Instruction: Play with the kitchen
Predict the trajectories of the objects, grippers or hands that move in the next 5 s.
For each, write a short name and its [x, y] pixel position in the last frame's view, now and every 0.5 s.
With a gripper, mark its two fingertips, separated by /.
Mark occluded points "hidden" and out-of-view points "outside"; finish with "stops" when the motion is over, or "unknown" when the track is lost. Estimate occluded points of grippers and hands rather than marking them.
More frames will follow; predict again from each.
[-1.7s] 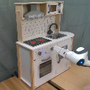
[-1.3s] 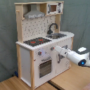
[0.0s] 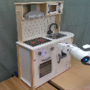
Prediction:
gripper: [59, 42]/[65, 43] [59, 40]/[66, 40] [58, 38]/[65, 37] [57, 34]/[63, 33] [56, 31]/[62, 29] [55, 28]/[61, 26] [54, 26]/[60, 24] [52, 25]/[58, 23] [52, 23]/[57, 21] [51, 20]/[56, 18] [50, 16]/[55, 15]

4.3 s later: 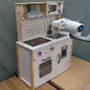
white toy microwave door: [54, 8] [54, 8] [54, 8] [54, 8] [54, 8] [54, 8] [54, 8] [54, 8] [55, 8] [55, 8] [56, 9]
gripper: [52, 21]/[57, 19] [50, 17]/[55, 16] [49, 15]/[54, 14] [49, 15]/[54, 14] [48, 13]/[53, 13] [47, 12]/[52, 11] [45, 11]/[51, 11] [46, 11]/[49, 11] [49, 11]/[49, 11] [51, 11]/[51, 11] [52, 11]/[52, 11]

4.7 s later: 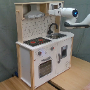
gripper: [51, 11]/[51, 11] [53, 11]/[53, 11] [55, 11]/[55, 11] [54, 11]/[56, 11] [53, 7]/[58, 6] [56, 0]/[61, 0] outside outside/[62, 0] [55, 1]/[60, 2] [52, 2]/[57, 3] [50, 1]/[55, 3]

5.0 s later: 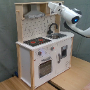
gripper: [50, 1]/[55, 3] [49, 1]/[54, 4] [48, 1]/[53, 5] [47, 4]/[51, 9] [46, 6]/[50, 12] [47, 7]/[51, 13] [47, 8]/[50, 14] [47, 8]/[50, 15] [47, 8]/[49, 16] [46, 9]/[47, 16] [46, 7]/[47, 15]

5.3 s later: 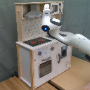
white toy microwave door: [56, 9] [56, 9] [56, 9] [55, 8] [56, 8] [57, 9] [59, 9] [60, 9] [61, 9] [63, 9] [64, 9]
gripper: [48, 6]/[48, 14] [49, 8]/[49, 12] [50, 9]/[50, 9] [47, 9]/[47, 9] [49, 8]/[49, 8] [51, 10]/[51, 10] [54, 10]/[54, 10] [57, 9]/[57, 9] [58, 9]/[58, 9] [60, 10]/[60, 10] [62, 10]/[62, 10]

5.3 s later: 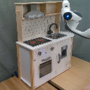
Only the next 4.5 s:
gripper: [64, 9]/[64, 9] [65, 10]/[65, 10] [64, 11]/[64, 11] [62, 7]/[61, 15] [56, 9]/[57, 17] [54, 11]/[56, 18] [52, 16]/[55, 22] [47, 25]/[52, 29] [44, 34]/[50, 37] [44, 40]/[51, 41]

